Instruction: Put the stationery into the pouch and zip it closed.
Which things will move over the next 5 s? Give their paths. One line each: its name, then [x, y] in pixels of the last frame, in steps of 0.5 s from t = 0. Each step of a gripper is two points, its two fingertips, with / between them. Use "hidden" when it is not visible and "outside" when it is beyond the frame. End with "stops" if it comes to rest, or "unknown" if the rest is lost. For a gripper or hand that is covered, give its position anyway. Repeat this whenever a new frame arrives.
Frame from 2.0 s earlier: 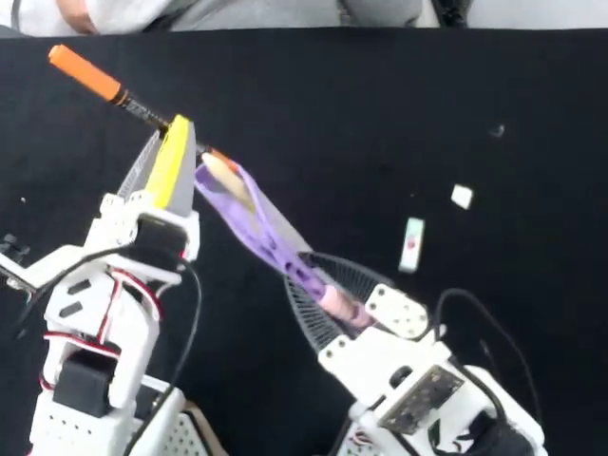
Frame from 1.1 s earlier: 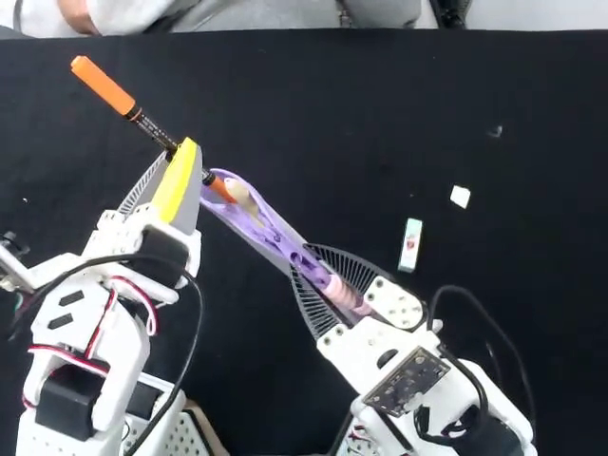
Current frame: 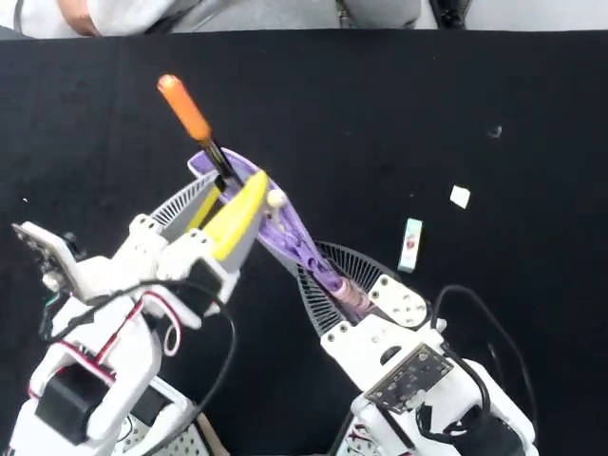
orange and black marker: [214, 154] [254, 185] [228, 162] [255, 224] [260, 213] [265, 201] [271, 190] [252, 216] [293, 196] [408, 145] [481, 146]
purple mesh zipper pouch: [279, 241] [277, 237] [275, 241] [283, 249] [289, 242] [295, 235] [300, 228] [283, 250] [321, 226] [420, 185] [485, 192]
cream pen: [300, 241] [317, 255] [302, 249] [289, 239] [293, 237] [298, 236] [302, 234] [288, 241] [321, 213] [425, 169] [494, 162]
left gripper: [218, 172]/[263, 172] [242, 180]/[284, 195] [221, 165]/[267, 181] [129, 138]/[182, 141] [152, 137]/[199, 141] [175, 137]/[215, 141] [198, 137]/[231, 141] [167, 157]/[208, 156] [113, 157]/[152, 146] [133, 149]/[168, 136] [257, 175]/[288, 174]
right gripper: [298, 258]/[315, 241] [296, 257]/[319, 242] [292, 258]/[313, 242] [294, 258]/[309, 243] [295, 259]/[311, 243] [297, 260]/[313, 242] [298, 260]/[314, 241] [285, 256]/[306, 242] [319, 234]/[340, 221] [417, 197]/[447, 192] [494, 188]/[523, 189]

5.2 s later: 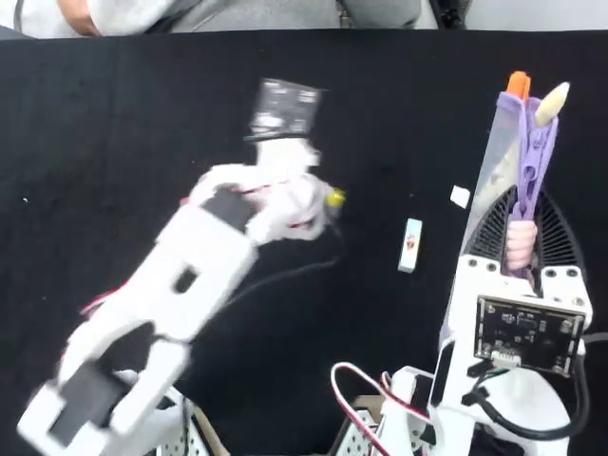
orange and black marker: [496, 152] [496, 163] hidden hidden hidden hidden [498, 162] [422, 167] [296, 176] [288, 193] [279, 210]
purple mesh zipper pouch: [500, 198] [500, 205] [535, 202] [570, 200] [599, 198] [599, 198] [541, 202] [438, 205] [328, 205] [316, 219] [305, 233]
teal and white eraser: [410, 245] [410, 245] [410, 245] [410, 245] [410, 245] [400, 240] [350, 182] [239, 95] [103, 11] [142, 55] [182, 98]
cream pen: [511, 162] [507, 171] [539, 174] [571, 178] [597, 180] [597, 180] [549, 163] [444, 164] [321, 185] [312, 202] [304, 220]
left gripper: [312, 195]/[342, 198] [391, 226]/[421, 232] [393, 229]/[424, 234] [395, 232]/[427, 236] [398, 234]/[429, 238] [393, 231]/[417, 236] [343, 171]/[365, 176] [229, 85]/[251, 85] [87, 4]/[108, 0] [125, 40]/[146, 34] [163, 75]/[183, 69]
right gripper: [515, 185]/[542, 187] [511, 196]/[540, 199] outside outside outside outside [523, 169]/[555, 171] [449, 182]/[477, 179] [327, 203]/[349, 193] [318, 222]/[338, 209] [309, 241]/[327, 226]

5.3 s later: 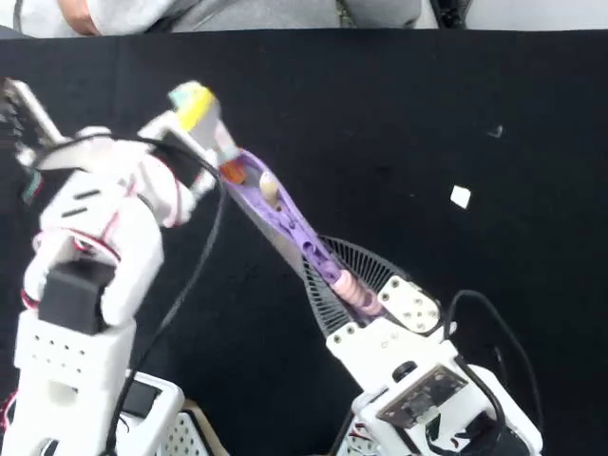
orange and black marker: [274, 220] [268, 218] [258, 211] [263, 209] [260, 209] [263, 202] [275, 190] [275, 185] [259, 225] [258, 206] [259, 189]
purple mesh zipper pouch: [298, 241] [297, 242] [295, 241] [296, 239] [294, 239] [296, 234] [306, 226] [304, 234] [301, 252] [298, 233] [295, 220]
teal and white eraser: [205, 123] [232, 139] [243, 163] [245, 162] hidden hidden hidden hidden hidden hidden hidden
cream pen: [298, 230] [298, 229] [298, 228] [299, 230] [298, 233] [299, 230] [300, 226] [280, 223] [271, 233] [279, 213] [285, 198]
left gripper: [186, 97]/[205, 89] [216, 118]/[239, 107] [232, 146]/[257, 138] [222, 150]/[259, 142] [136, 141]/[177, 123] [83, 126]/[113, 93] [220, 133]/[253, 119] [217, 137]/[255, 121] [113, 160]/[146, 139] [77, 150]/[104, 124] [95, 127]/[121, 106]
right gripper: [303, 253]/[321, 236] [303, 252]/[322, 235] [305, 252]/[324, 235] [304, 253]/[322, 235] [302, 253]/[320, 235] [300, 253]/[318, 234] [295, 255]/[312, 234] [274, 266]/[287, 244] [268, 262]/[278, 236] [282, 234]/[298, 215] [290, 218]/[308, 204]

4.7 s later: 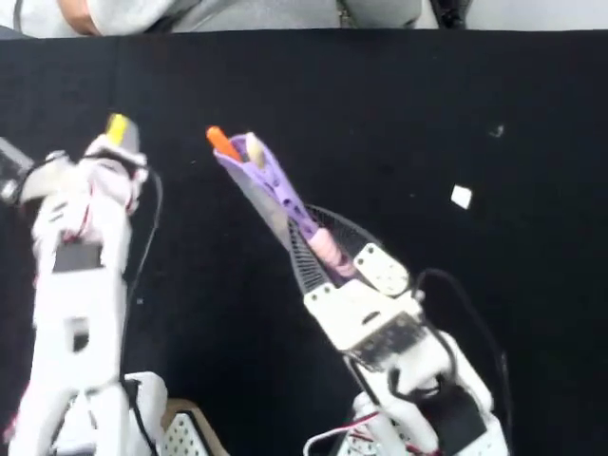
cream pen: [283, 199] [285, 197] [287, 195] [288, 197] [291, 193] stops
left gripper: [93, 142]/[119, 116] [97, 116]/[123, 99] [95, 113]/[120, 105] [85, 142]/[107, 146] [149, 163]/[171, 170] [185, 170]/[207, 176] [163, 151]/[183, 155] [153, 120]/[173, 119] [143, 89]/[163, 84] [165, 99]/[185, 94] [188, 108]/[206, 104]
right gripper: [289, 219]/[307, 204] [291, 217]/[309, 204] [292, 216]/[311, 204] [292, 218]/[311, 206] [297, 217]/[316, 205] stops

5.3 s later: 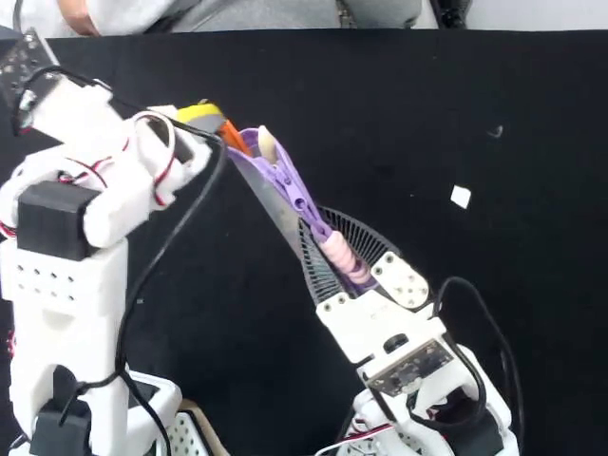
orange and black marker: [269, 184] [274, 187] [278, 191] [281, 199] [281, 204] [266, 287] [271, 250] [272, 237] [293, 205] [315, 172] [337, 161]
purple mesh zipper pouch: [302, 217] [307, 219] [311, 223] [315, 228] [315, 232] [334, 276] [313, 260] [310, 251] [331, 238] [353, 224] [378, 216]
cream pen: [294, 193] [297, 197] [298, 202] [298, 209] [298, 215] [272, 286] [275, 251] [277, 239] [297, 209] [316, 178] [338, 171]
beige pen with white tip: hidden hidden hidden hidden hidden [389, 298] hidden hidden hidden hidden [369, 209]
left gripper: [201, 114]/[219, 110] [226, 129]/[245, 126] [241, 144]/[259, 140] [241, 156]/[257, 152] [245, 177]/[261, 174] [213, 158]/[230, 152] [85, 154]/[105, 152] [152, 190]/[171, 186] [161, 189]/[179, 185] [170, 187]/[186, 183] [175, 186]/[191, 182]
right gripper: [298, 219]/[318, 206] [298, 220]/[317, 207] [299, 221]/[317, 208] [301, 222]/[317, 207] [298, 224]/[314, 209] [299, 226]/[311, 210] [292, 230]/[301, 213] [289, 207]/[298, 192] [340, 209]/[358, 193] [391, 210]/[418, 193] [438, 217]/[472, 200]

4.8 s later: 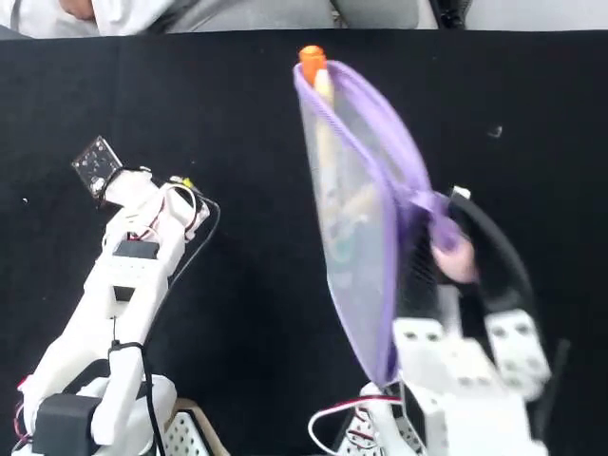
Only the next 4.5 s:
orange and black marker: [328, 152] [351, 174] [374, 196] [382, 228] [422, 213] [510, 242] [472, 263] [440, 206] [386, 204] [297, 236]
purple mesh zipper pouch: [366, 217] [396, 214] [427, 212] [442, 235] [452, 220] [540, 284] [523, 280] [480, 195] [404, 195] [325, 207]
teal and white eraser: [336, 214] [368, 203] [400, 192] [410, 213] [442, 208] [538, 258] [494, 304] [460, 230] hidden [317, 228]
cream pen: [328, 160] [354, 188] [381, 217] [390, 253] [422, 228] [501, 262] [467, 279] [439, 219] [389, 217] [319, 245]
beige pen with white tip: [356, 207] [389, 212] [422, 217] [442, 256] [452, 217] [540, 310] [523, 337] [486, 204] hidden [344, 209]
left gripper: [175, 186]/[191, 182] [175, 186]/[191, 182] [175, 185]/[191, 182] [174, 184]/[190, 181] [171, 184]/[187, 181] [171, 184]/[187, 181] [171, 184]/[187, 181] [166, 183]/[182, 180] [159, 182]/[175, 180] [149, 181]/[165, 179]
right gripper: [422, 211]/[454, 194] [462, 225]/[500, 209] [502, 239]/[546, 224] [535, 276]/[583, 260] [496, 215]/[526, 198] [570, 390]/[606, 372] outside [555, 184]/[591, 179] [410, 152]/[441, 141] [385, 154]/[407, 149]

